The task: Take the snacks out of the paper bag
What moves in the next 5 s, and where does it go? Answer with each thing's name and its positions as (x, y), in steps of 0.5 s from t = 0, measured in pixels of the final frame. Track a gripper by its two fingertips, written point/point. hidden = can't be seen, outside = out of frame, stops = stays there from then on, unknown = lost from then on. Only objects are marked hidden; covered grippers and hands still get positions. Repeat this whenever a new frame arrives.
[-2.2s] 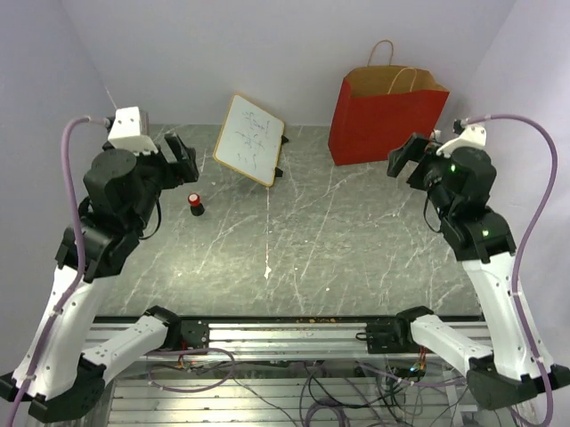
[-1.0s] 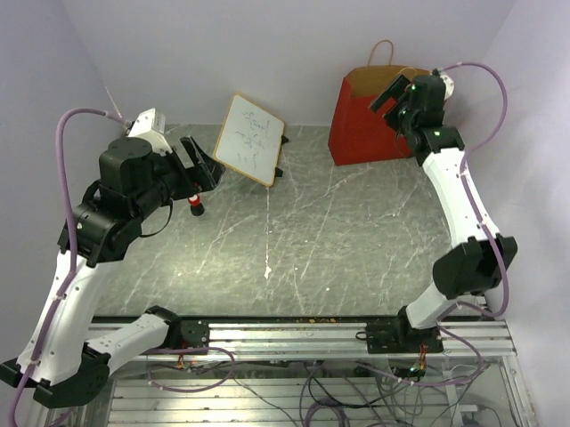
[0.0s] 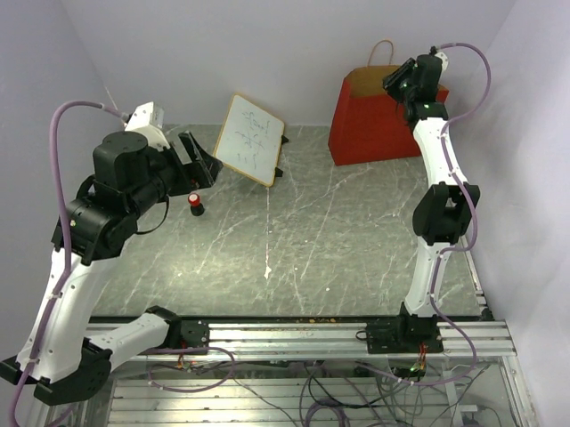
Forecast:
red paper bag: (386, 114) (379, 117) (367, 161) (362, 199) (362, 212) (357, 208) (312, 206) (259, 220) (259, 218) (269, 222) (274, 229)
large red snack pack: hidden (379, 122) (368, 167) (362, 205) (362, 217) (354, 213) (305, 211) (258, 220) (252, 223) (258, 224) (262, 228)
robot's left gripper: (187, 170)/(220, 162) (200, 169)/(231, 163) (209, 176)/(238, 171) (267, 173)/(291, 166) (320, 146)/(347, 145) (350, 142)/(350, 142) (290, 142)/(290, 142) (232, 162)/(233, 162) (238, 169)/(239, 168) (255, 167)/(255, 167) (256, 167)/(257, 167)
robot's right gripper: (385, 78)/(389, 82) (388, 99)/(388, 99) (367, 142)/(367, 142) (389, 207)/(389, 207) (400, 212)/(400, 212) (393, 209)/(393, 209) (350, 195)/(350, 195) (274, 212)/(274, 212) (288, 243)/(288, 243) (324, 225)/(346, 221) (266, 202)/(289, 197)

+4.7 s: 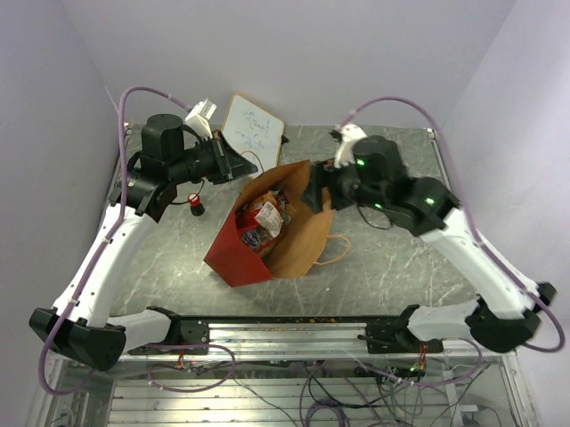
red paper bag: (273, 226) (275, 231) (275, 231) (275, 229) (285, 228) (269, 233) (264, 228) (260, 227) (258, 227) (264, 228) (258, 227)
large red snack pack: (260, 225) (264, 230) (264, 230) (266, 226) (293, 207) (284, 174) (345, 174) (371, 219) (365, 202) (368, 182) (369, 177)
robot's left gripper: (256, 167)/(257, 167) (255, 167)/(255, 167) (254, 167)/(254, 167) (252, 172)/(252, 172) (250, 168)/(250, 168) (244, 166)/(244, 166) (236, 170)/(236, 170) (234, 171)/(234, 171) stops
robot's right gripper: (303, 198)/(328, 190) (261, 197)/(283, 195) (260, 199)/(276, 199) (274, 201)/(274, 201) (314, 160)/(314, 160) (299, 144)/(299, 144) (384, 108)/(384, 108) (427, 175)/(427, 175) (399, 181)/(399, 181) (387, 143)/(402, 151) (334, 159)/(357, 168)

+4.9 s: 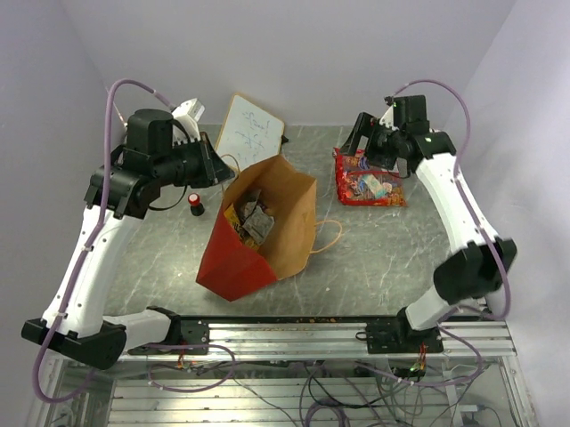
red paper bag: (260, 228) (250, 224) (243, 221) (244, 222) (241, 210) (249, 222) (252, 239) (250, 247) (255, 251) stops
small silver snack packet: (258, 225) (255, 224) (255, 224) (255, 224) (254, 208) (264, 211) (271, 223) (272, 229) hidden hidden hidden
yellow M&M's packet: (254, 240) (250, 243) (249, 243) (249, 243) (245, 223) (254, 225) (261, 238) (261, 245) hidden hidden (258, 254)
robot's left gripper: (232, 173)/(233, 173) (226, 177)/(228, 177) (205, 175)/(224, 174) (203, 172)/(210, 172) (240, 136)/(241, 136) (261, 173)/(261, 173) (270, 186)/(271, 186) (268, 185)/(269, 185) (266, 186)/(266, 186) stops
robot's right gripper: (342, 152)/(366, 161) (298, 224)/(311, 227) (302, 235)/(302, 235) (301, 235)/(301, 235) (291, 238)/(291, 238) (288, 262)/(292, 262) (302, 239)/(322, 231) (264, 265)/(277, 247) (257, 249)/(271, 236) (258, 246)/(274, 233) (251, 240)/(270, 227)

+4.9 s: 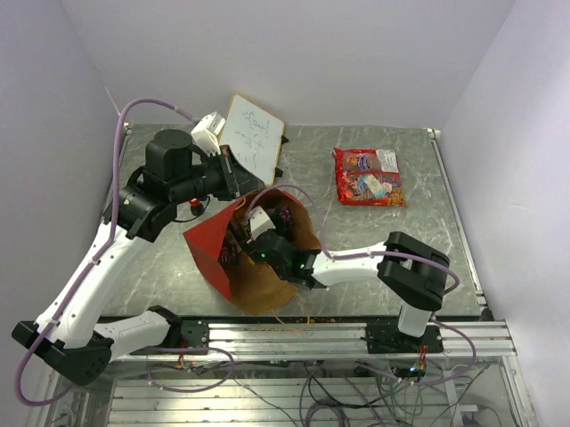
small silver snack packet: hidden hidden hidden (266, 254) (276, 234) hidden hidden (414, 248) (395, 222) (395, 222) hidden
robot's left gripper: (263, 183)/(264, 183) (259, 185)/(260, 185) (253, 187)/(254, 186) (251, 186)/(252, 186) (250, 186)/(250, 186) (248, 190)/(248, 190) (248, 191)/(248, 191) (249, 191)/(249, 191) (252, 193)/(252, 193) (258, 193)/(258, 193) (261, 195)/(262, 195)
robot's right gripper: (253, 241)/(272, 228) (254, 234)/(262, 228) (254, 237)/(254, 237) (254, 247)/(254, 247) (269, 235)/(269, 235) (331, 166)/(331, 166) (380, 212)/(380, 212) (419, 237)/(419, 237) (392, 191)/(407, 202) (372, 201)/(388, 210) (311, 209)/(326, 206)

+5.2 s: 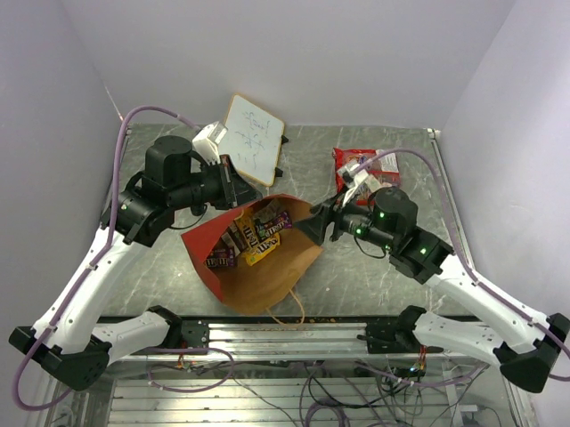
yellow M&M's packet: (262, 250) (262, 251) hidden hidden hidden hidden hidden hidden hidden (303, 176) (355, 210)
robot's left gripper: (261, 195)/(262, 195) (260, 194)/(261, 194) (259, 191)/(260, 191) (259, 191)/(260, 191) (257, 192)/(257, 192) (250, 193)/(250, 193) stops
robot's right gripper: (295, 221)/(309, 209) (253, 273)/(257, 247) (257, 273)/(253, 248) (258, 266)/(252, 243) (247, 265)/(241, 249) (244, 258)/(244, 257) (245, 259)/(245, 258) (255, 262)/(255, 261) (264, 248)/(264, 246) (298, 181)/(300, 180) (367, 180)/(369, 181)

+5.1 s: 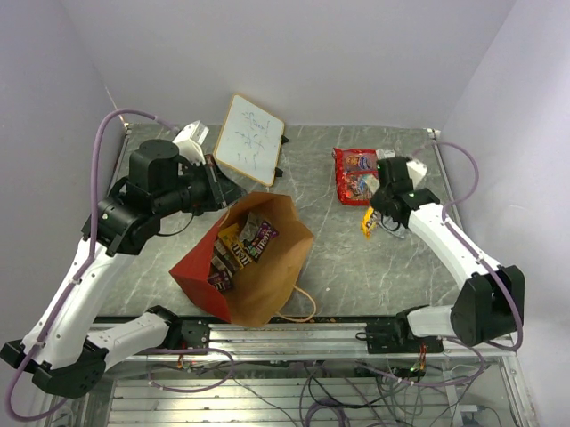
red paper bag: (246, 260) (247, 262) (249, 260) (257, 242) (264, 229) (266, 230) (260, 233) (246, 238) (239, 243) (237, 249) (248, 247)
yellow M&M's packet: (370, 222) (376, 238) stops
robot's left gripper: (245, 192)/(246, 192) (245, 192)/(245, 192) (245, 189)/(245, 189) (241, 171)/(242, 171) (259, 185)/(260, 185) (272, 184)/(273, 184) (272, 178)/(272, 178) (272, 173)/(272, 173) (250, 208)/(251, 208) (255, 201)/(256, 201) (257, 187)/(258, 187)
robot's right gripper: (377, 201)/(378, 202) (383, 225)/(384, 226) (374, 218)/(389, 225) (357, 179)/(373, 184) (315, 195)/(331, 194) (323, 218)/(343, 220) (330, 241)/(333, 241) (289, 263)/(290, 263) (299, 246)/(309, 244) (247, 250)/(257, 246) (236, 232)/(259, 228)

